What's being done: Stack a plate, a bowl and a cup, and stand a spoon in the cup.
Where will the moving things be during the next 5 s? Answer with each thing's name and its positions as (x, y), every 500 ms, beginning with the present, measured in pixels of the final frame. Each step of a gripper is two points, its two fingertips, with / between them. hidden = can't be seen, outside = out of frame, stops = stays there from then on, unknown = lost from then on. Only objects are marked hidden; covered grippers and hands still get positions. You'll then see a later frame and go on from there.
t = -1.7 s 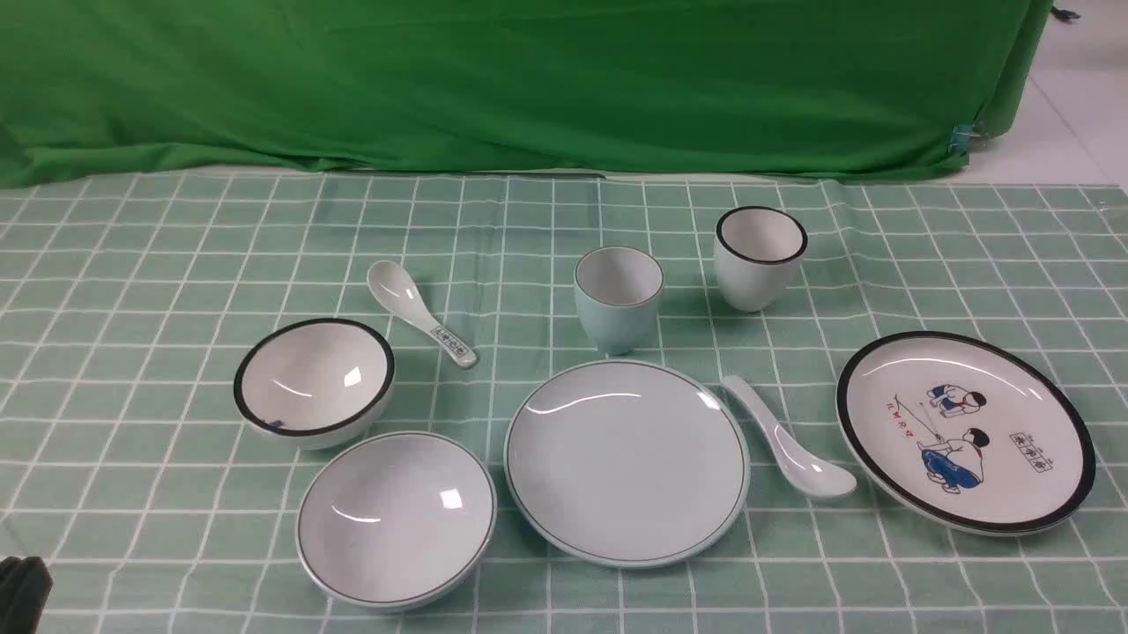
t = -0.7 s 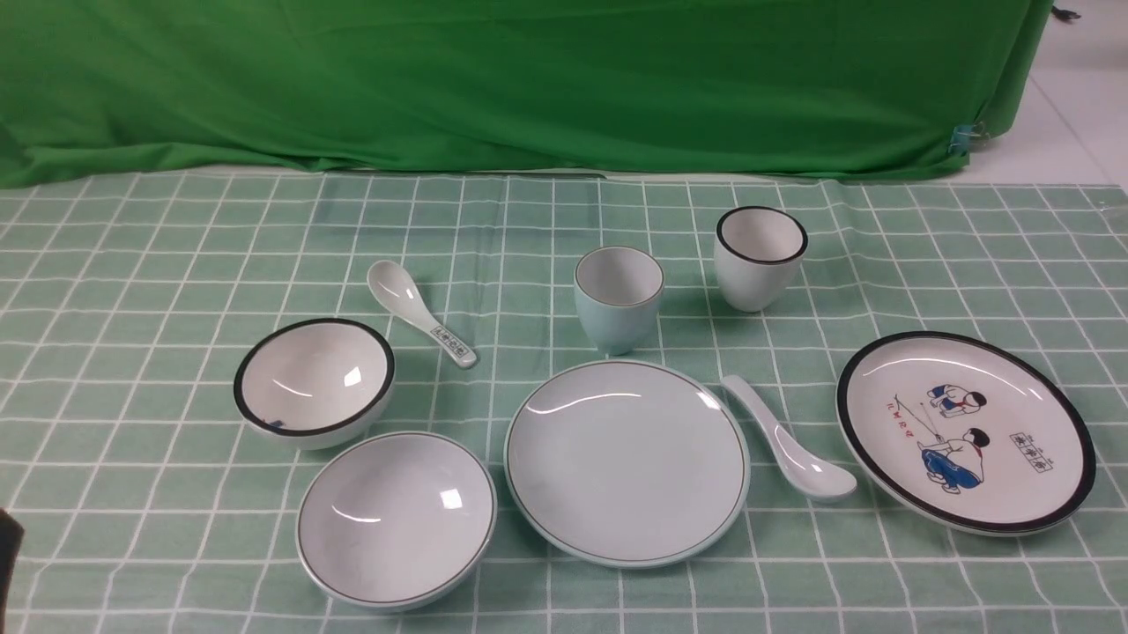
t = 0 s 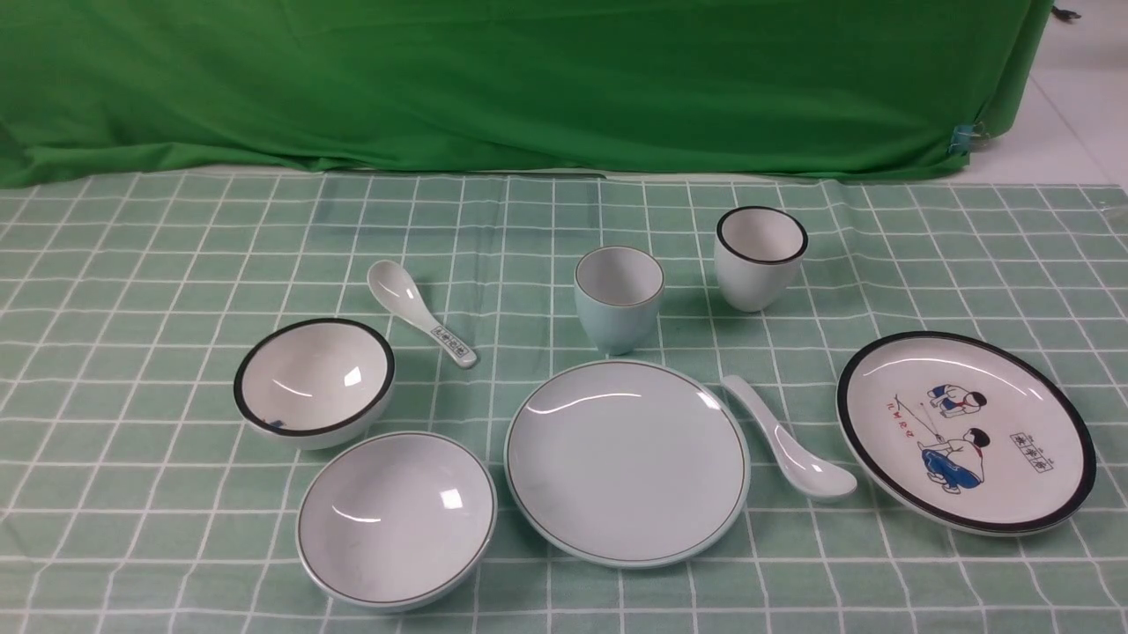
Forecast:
pale blue bowl: (397, 521) (397, 521) (397, 521) (397, 521) (415, 500) (545, 370) (629, 440) stops
pale blue cup: (619, 299) (619, 299) (619, 299) (619, 299) (619, 299) (619, 299) (619, 299) (619, 299) (619, 299) (616, 277) (610, 247)
robot's left gripper: outside (83, 500)/(86, 500) (282, 541)/(282, 541) (270, 500)/(339, 503) (312, 516)/(323, 516) (472, 354)/(476, 354) (553, 430)/(556, 430) (546, 412)/(582, 416) (562, 228)/(631, 231) (561, 283)/(613, 285) (577, 196)/(581, 197)
robot's right gripper: outside outside outside (1087, 566)/(1102, 561) (1081, 556)/(1097, 550) (1079, 555)/(1097, 548) (1072, 545)/(1093, 537) (1064, 535)/(1091, 526) stops

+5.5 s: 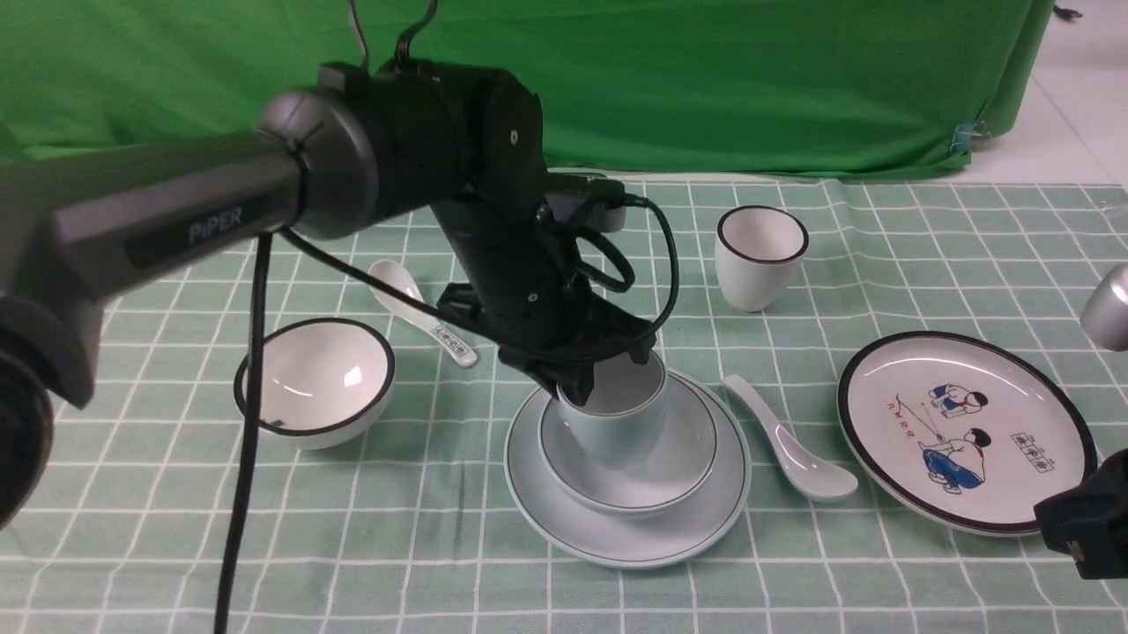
plain white ceramic spoon: (790, 446) (790, 446) (790, 446) (790, 446) (790, 446) (811, 410) (665, 282) (624, 336) (623, 351) (622, 365) (622, 368)
robot's left gripper: (577, 387)/(581, 388) (581, 394)/(588, 396) (522, 323)/(564, 337) (251, 326)/(253, 326) (104, 377)/(106, 377) (98, 384)/(100, 385) (107, 358)/(109, 359) (106, 362)/(108, 362) (106, 362)/(108, 362) (106, 362)/(108, 362) (70, 364)/(73, 364)
robot's right gripper: (1053, 519)/(1086, 509) (1047, 507)/(1081, 496) (928, 378)/(962, 367) (780, 408)/(825, 390) (739, 418)/(779, 403) (767, 343)/(786, 337) (631, 222)/(653, 213) (595, 288)/(615, 280) (591, 324)/(614, 315) (654, 344)/(692, 322) outside

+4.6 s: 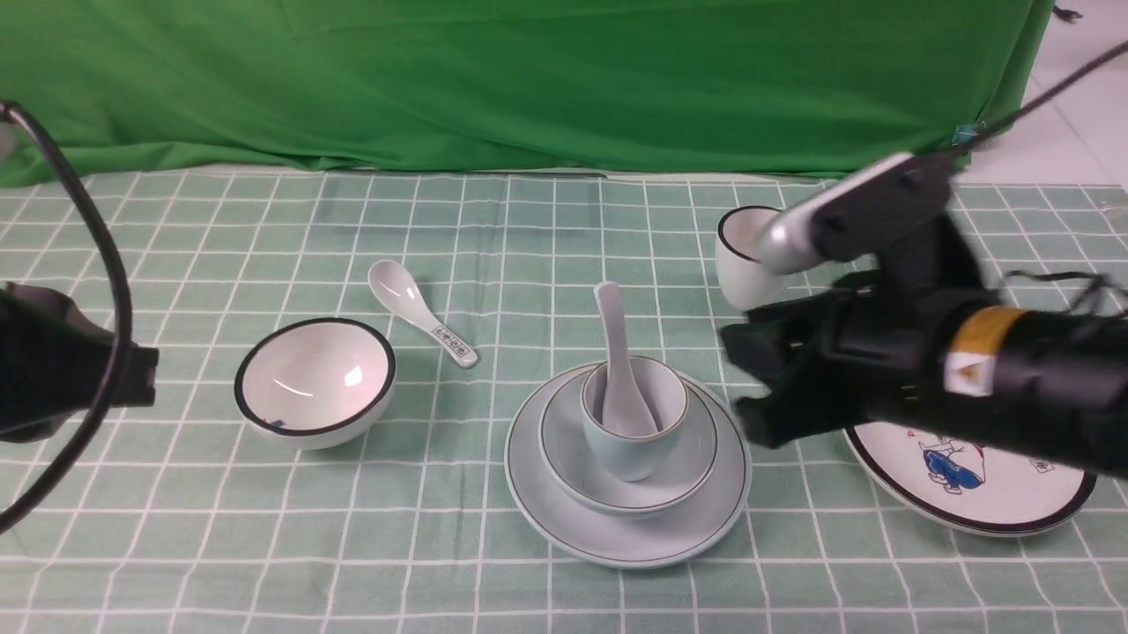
robot's left gripper: (106, 362)/(108, 362) (46, 386)/(48, 386) outside outside outside (17, 575)/(20, 575) (36, 575)/(40, 575) stops
robot's right gripper: (720, 337)/(750, 319) outside outside outside outside outside outside outside outside outside outside

